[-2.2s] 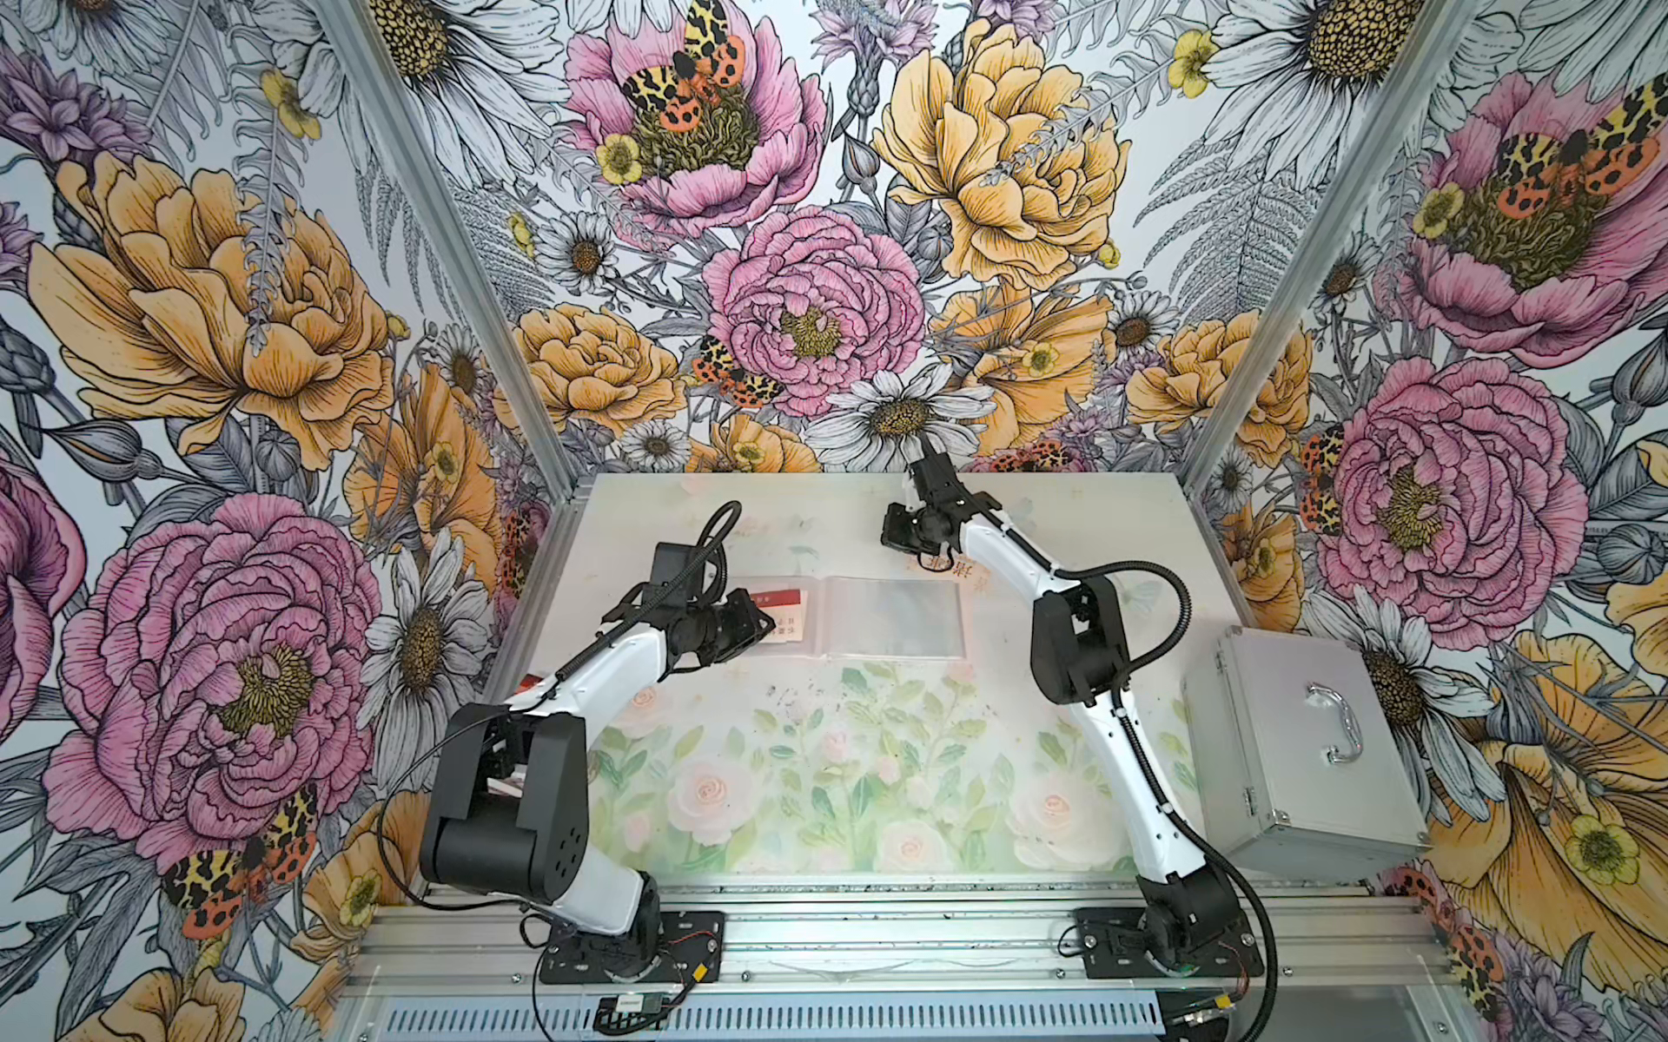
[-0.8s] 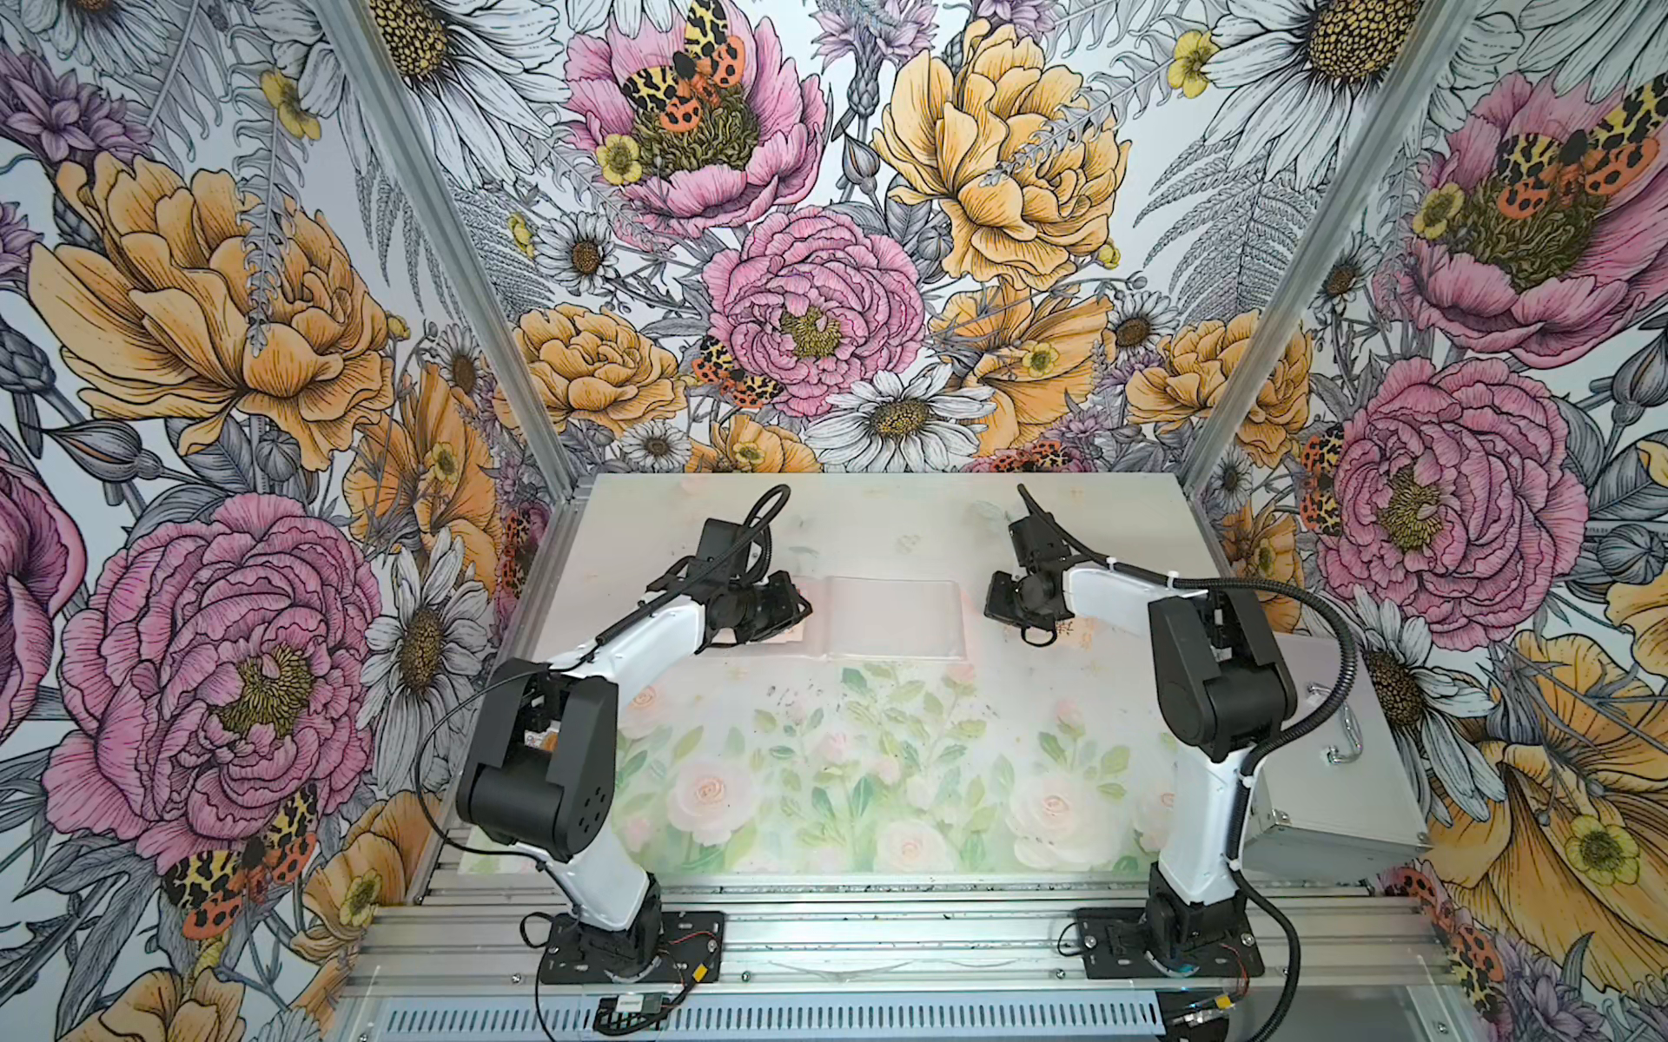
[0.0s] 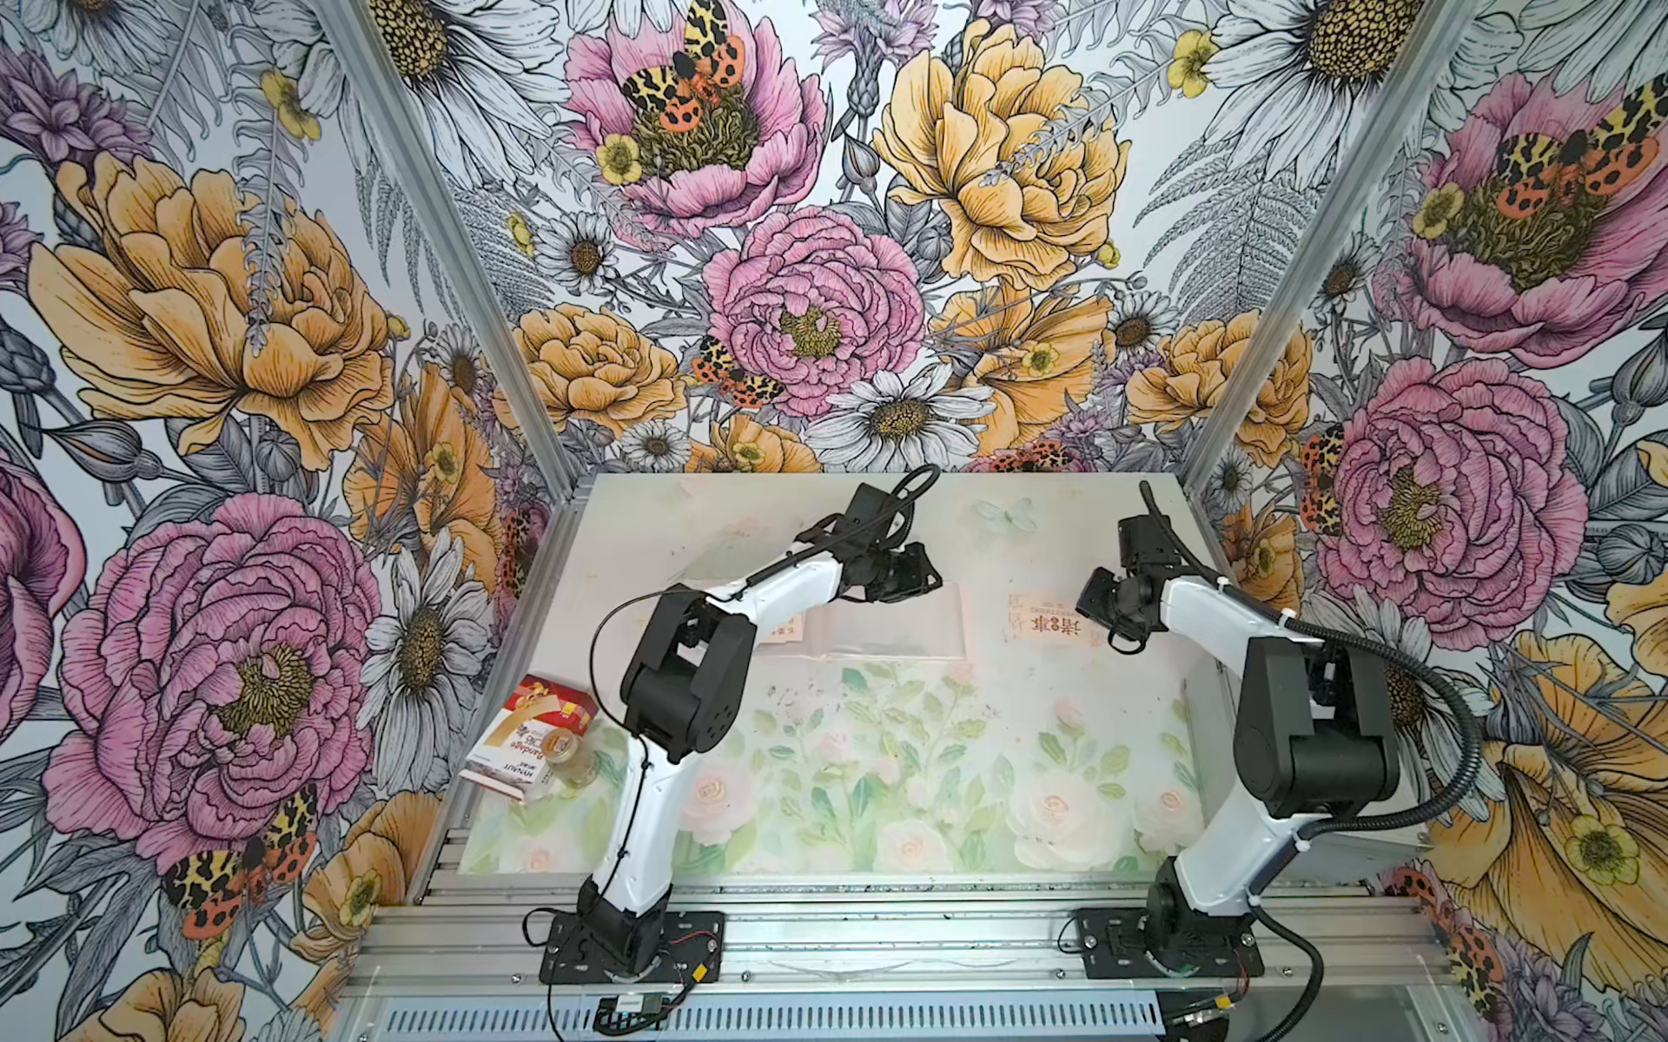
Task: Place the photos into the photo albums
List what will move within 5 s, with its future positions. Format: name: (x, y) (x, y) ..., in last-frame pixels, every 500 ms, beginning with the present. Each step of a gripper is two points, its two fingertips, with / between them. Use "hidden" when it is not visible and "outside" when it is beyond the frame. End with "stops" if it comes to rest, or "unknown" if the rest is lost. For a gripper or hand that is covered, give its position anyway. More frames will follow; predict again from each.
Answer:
left gripper: (941, 578)/(938, 586) (993, 607)/(990, 614) (1005, 612)/(1003, 620) stops
right gripper: (1079, 612)/(1082, 604) (1081, 612)/(1084, 604) (1080, 608)/(1082, 600) (1069, 607)/(1073, 597) (1065, 596)/(1069, 585) (1064, 581)/(1067, 571) (1082, 594)/(1084, 584) (1074, 610)/(1079, 597) (1058, 612)/(1066, 599) (1058, 586)/(1066, 573) (1063, 599)/(1045, 578)

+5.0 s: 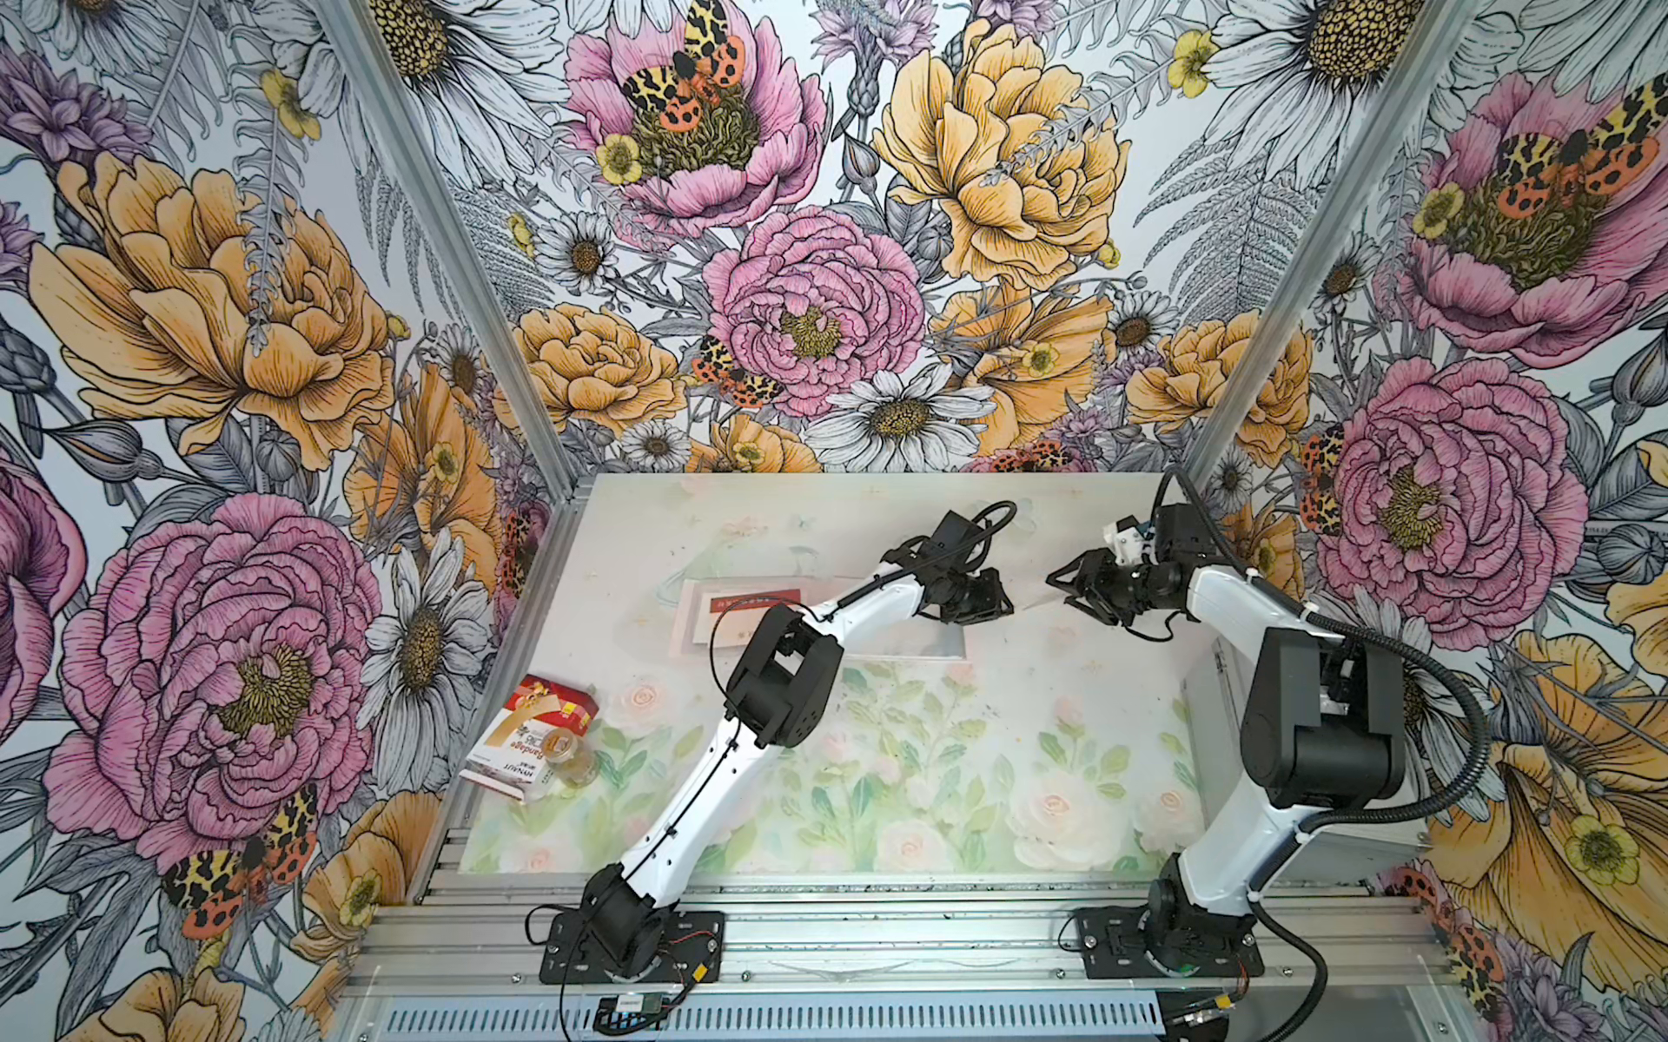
peach photo card with Chinese characters: (1040, 602) (1040, 591) (1049, 567) (1035, 567) (991, 577) (958, 578) (948, 565) (938, 552) (922, 552) (912, 551) (872, 554)
left gripper: (1014, 607)/(1011, 615) (1014, 607)/(1011, 615) (993, 605)/(990, 613) (928, 591)/(923, 603) (875, 577)/(866, 596) (870, 573)/(864, 592) (869, 567)/(867, 586) (868, 560)/(871, 581) (885, 565)/(876, 587) (876, 563)/(873, 568) (838, 557)/(836, 563)
right gripper: (1063, 599)/(1045, 578) (1061, 589)/(1053, 578) (1057, 589)/(1057, 584) (1042, 591)/(1042, 586) (1005, 598)/(1005, 593) (976, 600)/(976, 594) (968, 588)/(968, 582) (959, 576)/(959, 570) (940, 574)/(940, 568) stops

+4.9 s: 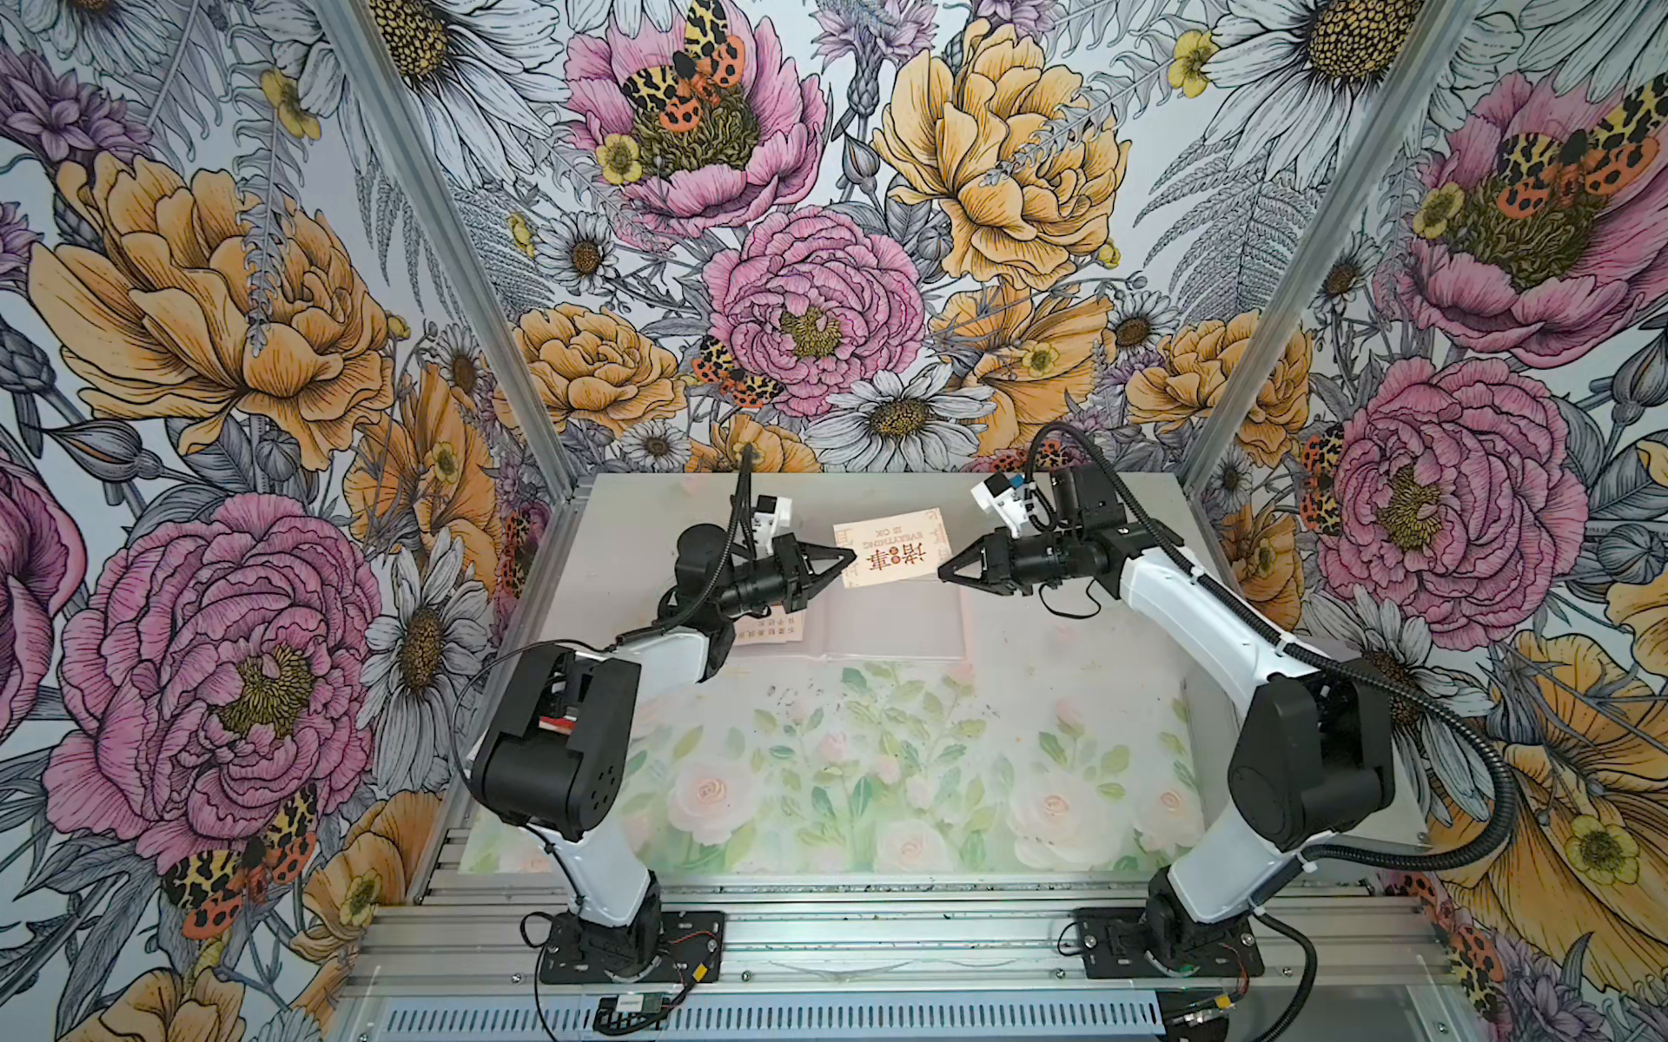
peach photo card with Chinese characters: (891, 547) (796, 582) (769, 596) (773, 595) (783, 600) (798, 613) (823, 617) (864, 617) stops
left gripper: (855, 552)/(852, 557) (772, 578)/(770, 584) (752, 591)/(749, 596) (758, 589)/(755, 595) (767, 592)/(764, 600) (775, 605)/(773, 613) (796, 609)/(793, 615) (836, 607)/(833, 615) (847, 610)/(845, 617) (831, 610)/(829, 615) (829, 611)/(827, 619)
right gripper: (938, 576)/(938, 568) (940, 591)/(940, 583) (944, 607)/(944, 600) (946, 610)/(946, 602) (946, 610)/(946, 604) (946, 610)/(946, 604) (947, 611)/(947, 606) stops

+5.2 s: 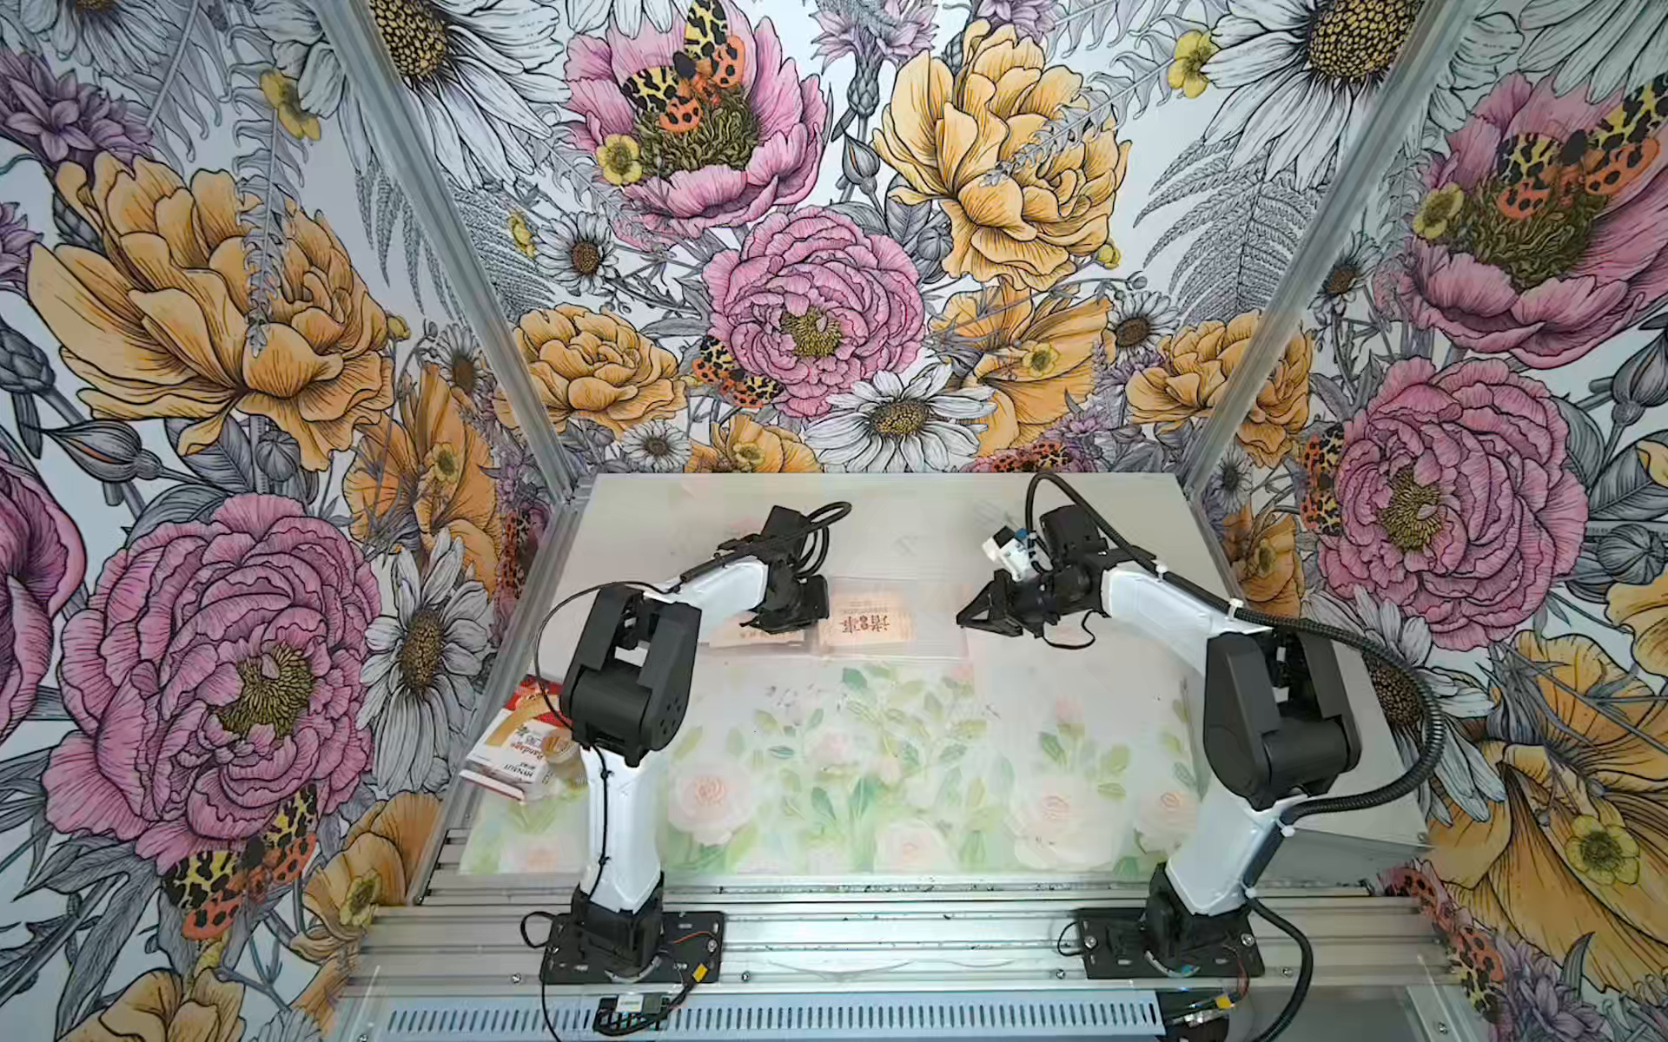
peach photo card with Chinese characters: (865, 617) (891, 615) (902, 617) (902, 617) (902, 617) (902, 615) (899, 606) (895, 590) (891, 578) (888, 567) (884, 557)
left gripper: (829, 612)/(826, 620) (855, 612)/(852, 620) (850, 601)/(846, 609) (791, 592)/(786, 600) (735, 608)/(729, 616) (727, 617)/(722, 625) (742, 628)/(737, 636) (750, 635)/(744, 642) (762, 619)/(757, 627) (777, 598)/(772, 606) (792, 577)/(787, 585)
right gripper: (956, 620)/(956, 615) (964, 623)/(964, 617) (970, 630)/(971, 624) (935, 641)/(938, 634) (892, 645)/(896, 637) (876, 641)/(881, 633) (868, 634)/(876, 626) (872, 618)/(880, 612) (874, 606)/(882, 601) (875, 596)/(882, 591) (876, 586)/(883, 580)

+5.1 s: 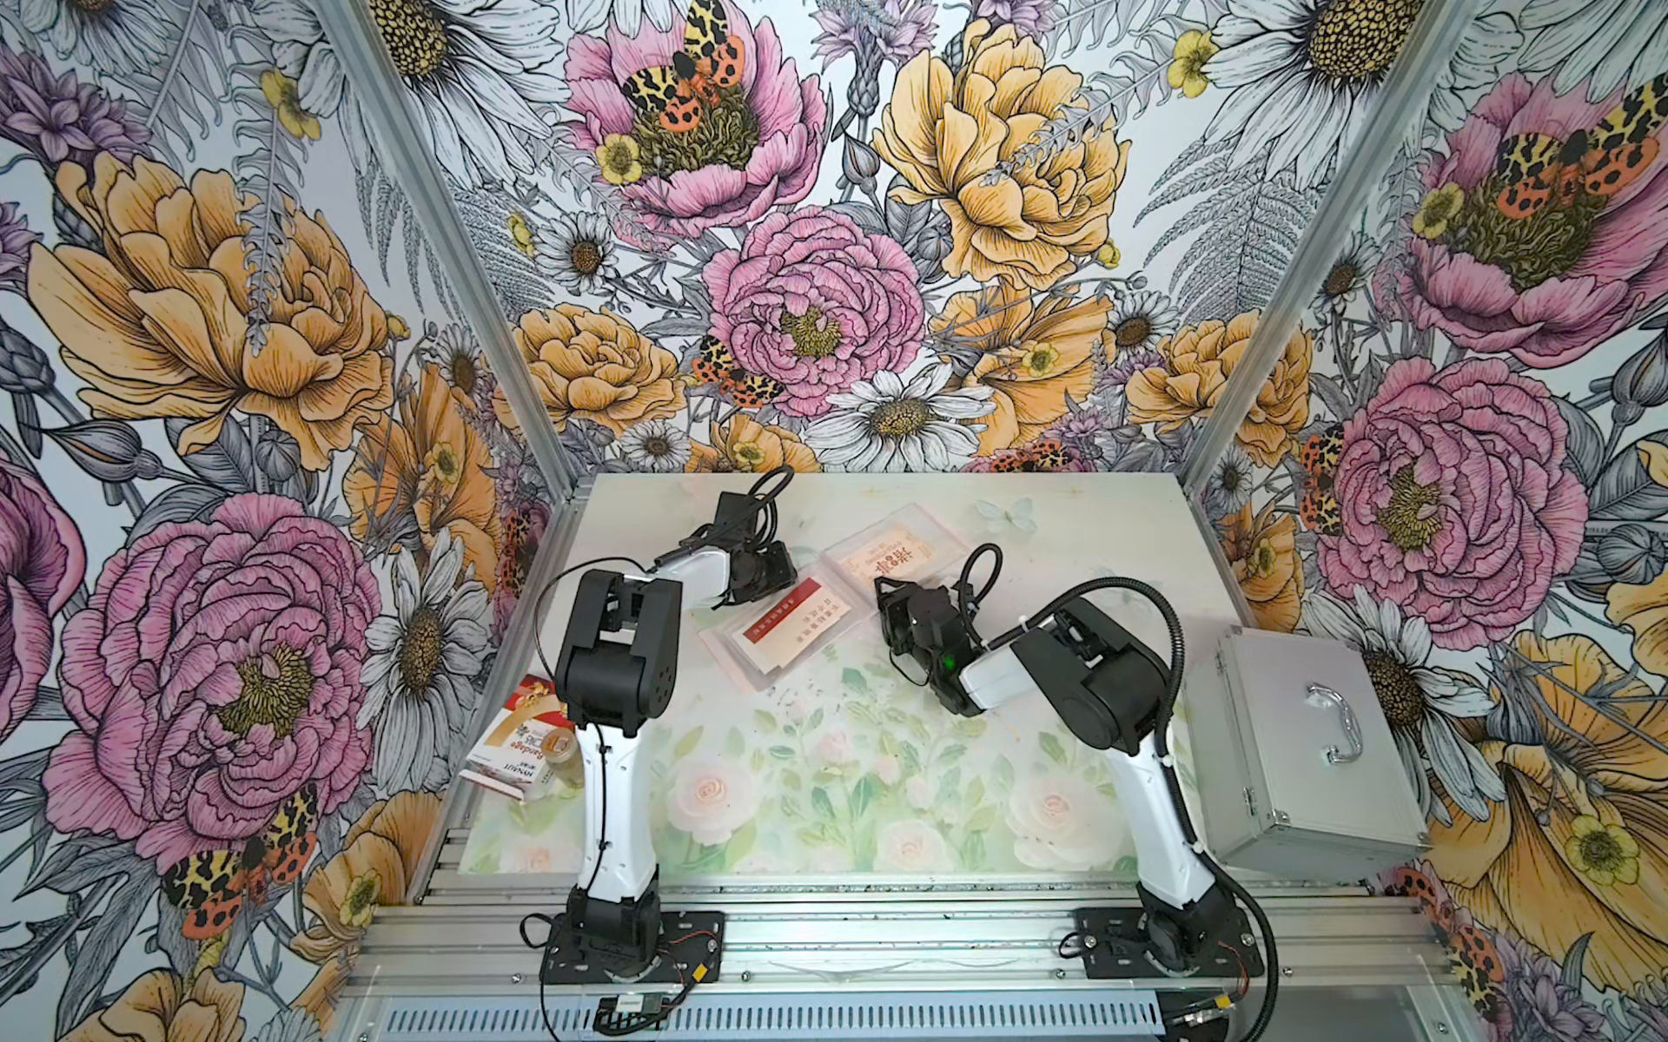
peach photo card with Chinese characters: (884, 555) (891, 552) (899, 552) (905, 560) (924, 586) (888, 607) (837, 626) hidden hidden hidden hidden
pink photo album: (839, 591) (846, 596) (851, 602) (855, 607) (868, 622) (844, 636) (810, 650) (800, 642) stops
left gripper: (795, 573)/(790, 581) (792, 574)/(787, 582) (787, 575)/(782, 582) (799, 643)/(794, 651) (796, 630)/(790, 638) (792, 628)/(786, 636) (787, 628)/(782, 636) (742, 628)/(737, 635) (711, 621)/(705, 629) (705, 626)/(700, 634) (680, 633)/(675, 641)
right gripper: (876, 584)/(884, 578) (870, 590)/(878, 583) (876, 604)/(883, 595) (870, 636)/(877, 624) (844, 649)/(859, 632) (811, 675)/(827, 658) (776, 704)/(792, 688) (775, 709)/(789, 691) (780, 685)/(796, 664) (801, 663)/(816, 640) (844, 688)/(852, 672)

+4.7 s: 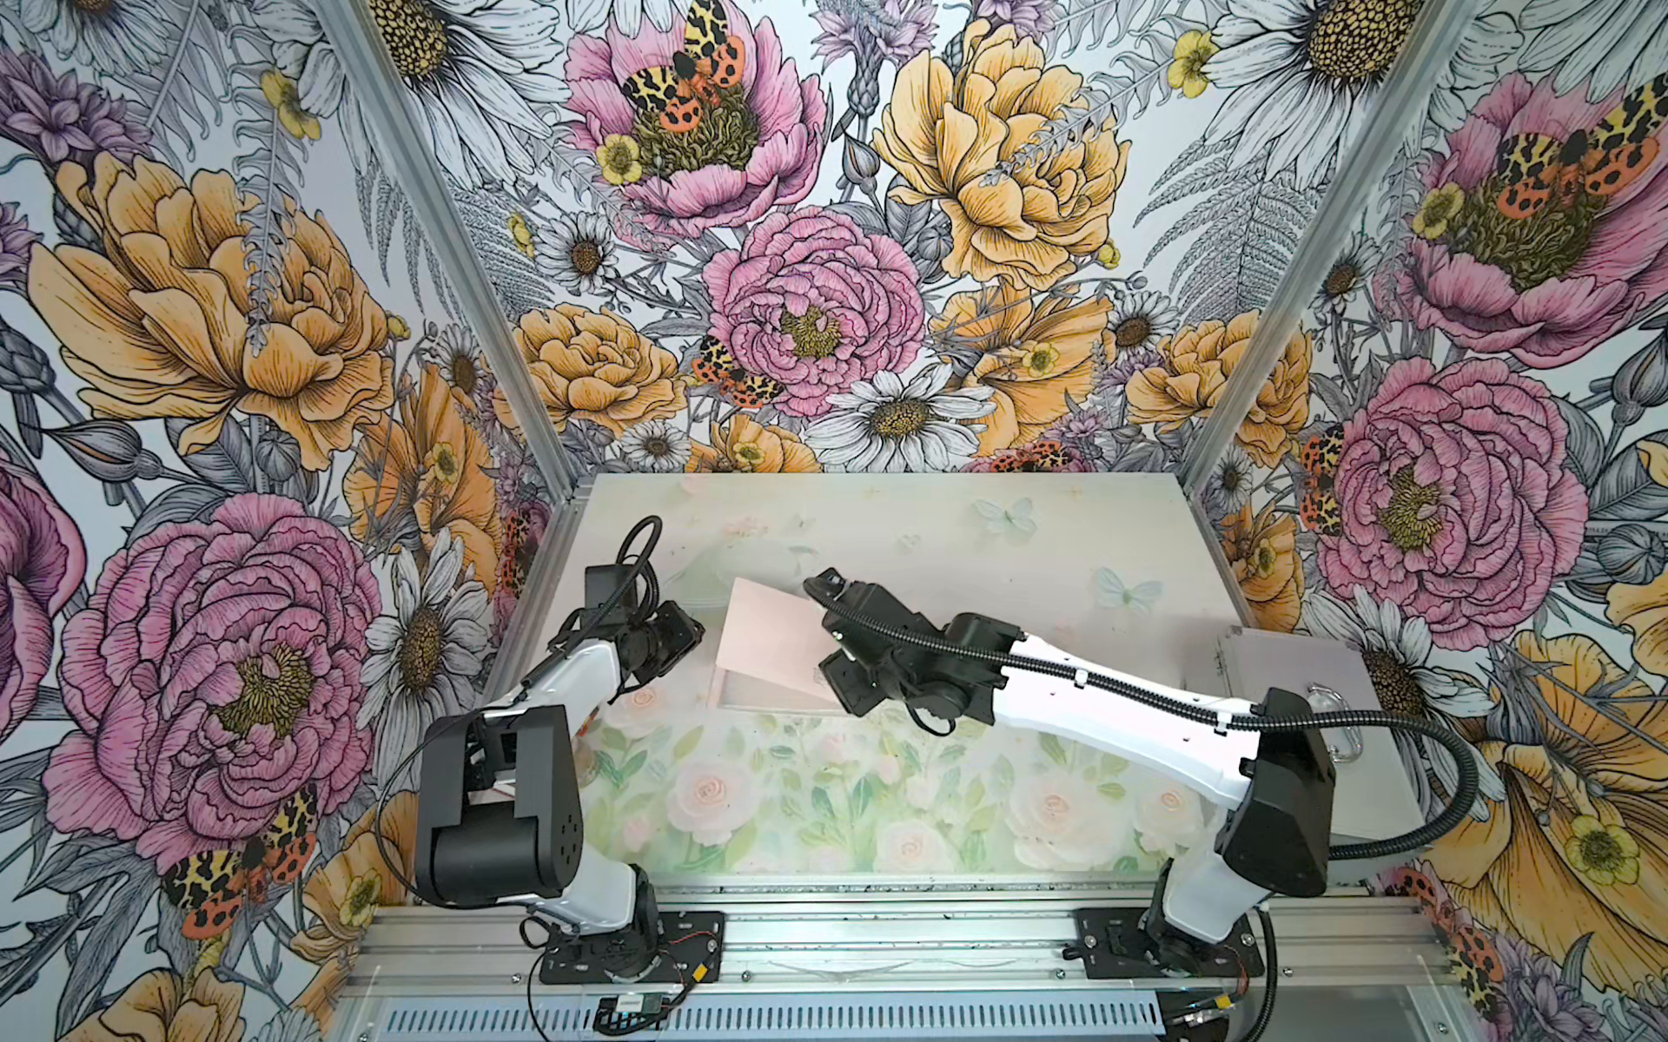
pink photo album: (792, 649) (796, 647) (804, 643) (849, 621) (865, 619) stops
left gripper: (704, 628)/(699, 636) (695, 634)/(690, 642) (731, 637)/(726, 645) (788, 619)/(783, 627) (738, 583)/(733, 593) (680, 551)/(685, 574) (639, 583)/(668, 606) (604, 622)/(663, 638) (580, 640)/(676, 645) (595, 626)/(689, 626) (602, 612)/(696, 612)
right gripper: (821, 667)/(834, 646) (850, 686)/(857, 669) (865, 682)/(868, 662) (904, 672)/(906, 651) (975, 636)/(978, 611) (1057, 597)/(1066, 562) (1082, 630)/(1118, 601) (1094, 656)/(1158, 637) (1104, 633)/(1190, 625) (1090, 625)/(1176, 620) (1087, 620)/(1173, 615)

